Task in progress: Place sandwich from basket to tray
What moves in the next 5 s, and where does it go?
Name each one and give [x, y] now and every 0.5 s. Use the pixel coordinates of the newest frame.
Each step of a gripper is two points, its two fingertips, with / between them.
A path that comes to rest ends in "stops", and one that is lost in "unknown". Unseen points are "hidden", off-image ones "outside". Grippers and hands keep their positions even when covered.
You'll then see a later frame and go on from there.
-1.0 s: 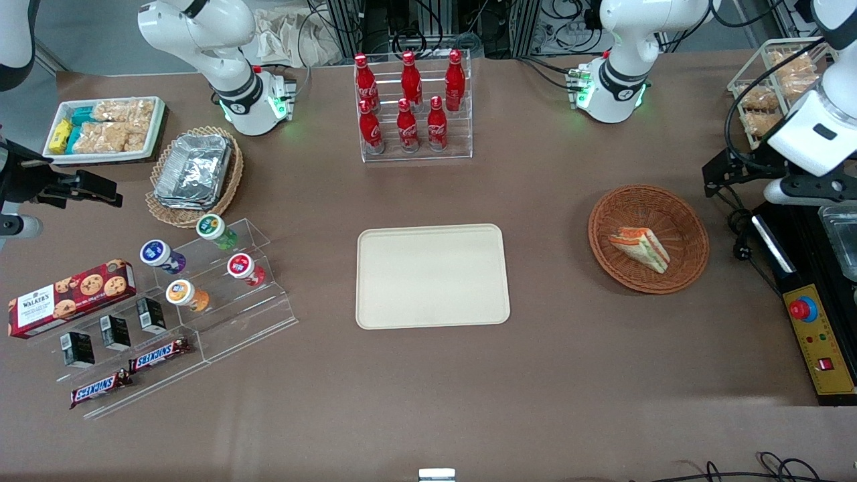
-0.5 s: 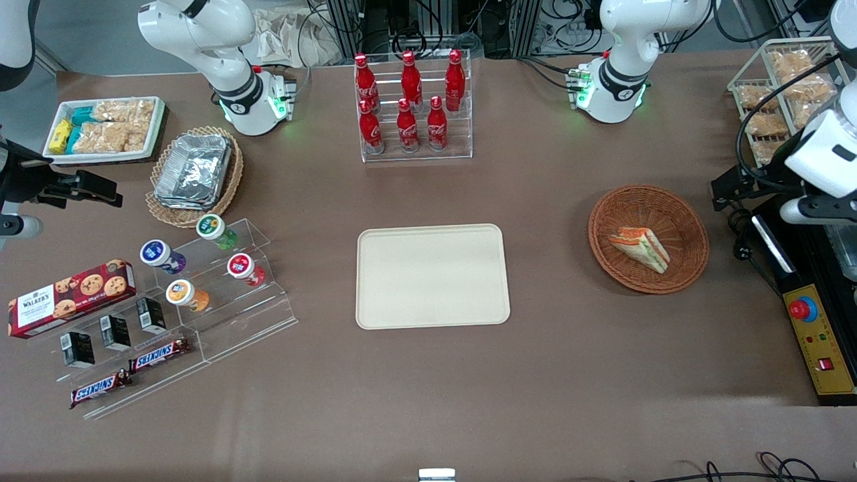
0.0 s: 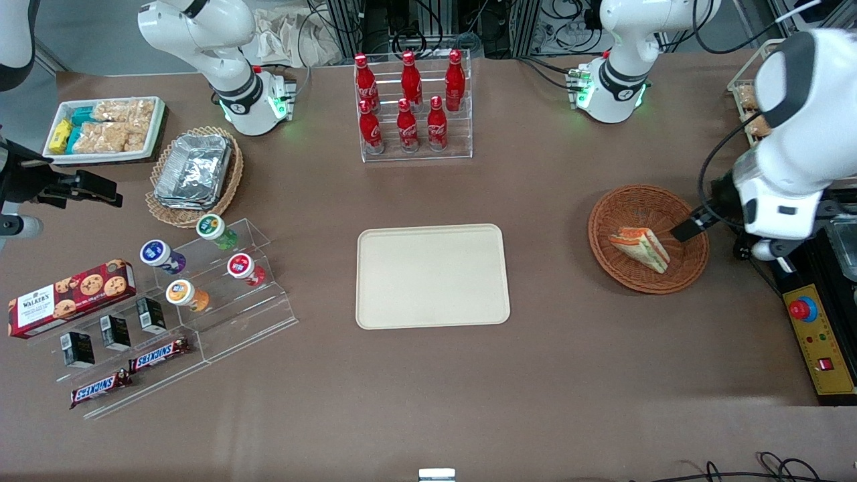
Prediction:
triangular sandwich: [641, 248] [641, 248] [641, 248] [641, 248] [644, 250] [659, 242] [643, 225] [580, 232] [534, 254] [487, 277] [480, 280]
gripper: [677, 235]/[711, 208] [641, 240]/[665, 212] [633, 251]/[652, 223] [635, 256]/[652, 228] [637, 253]/[644, 240] [653, 244]/[660, 235] [649, 207]/[658, 203] [543, 223]/[552, 222] [479, 259]/[487, 259] [474, 265]/[483, 265] [465, 269]/[497, 263]

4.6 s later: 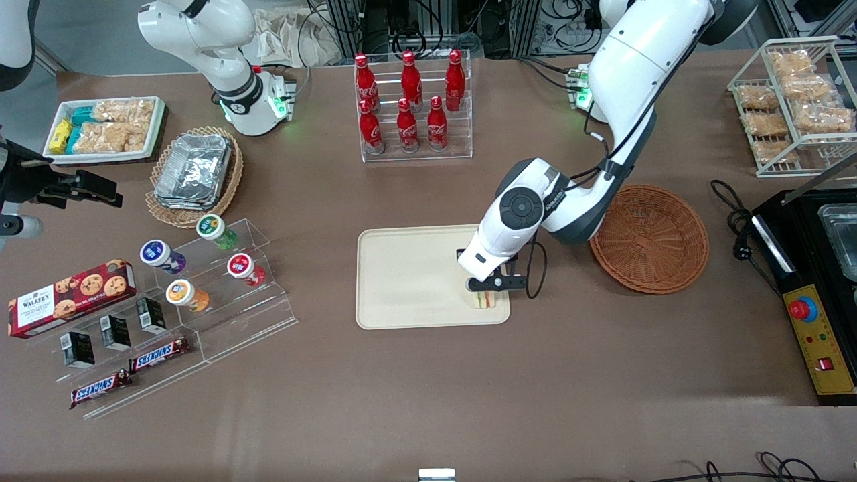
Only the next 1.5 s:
gripper: [473, 265]/[484, 265] [465, 269]/[500, 262] [547, 240]/[589, 228] [671, 211]/[719, 208]

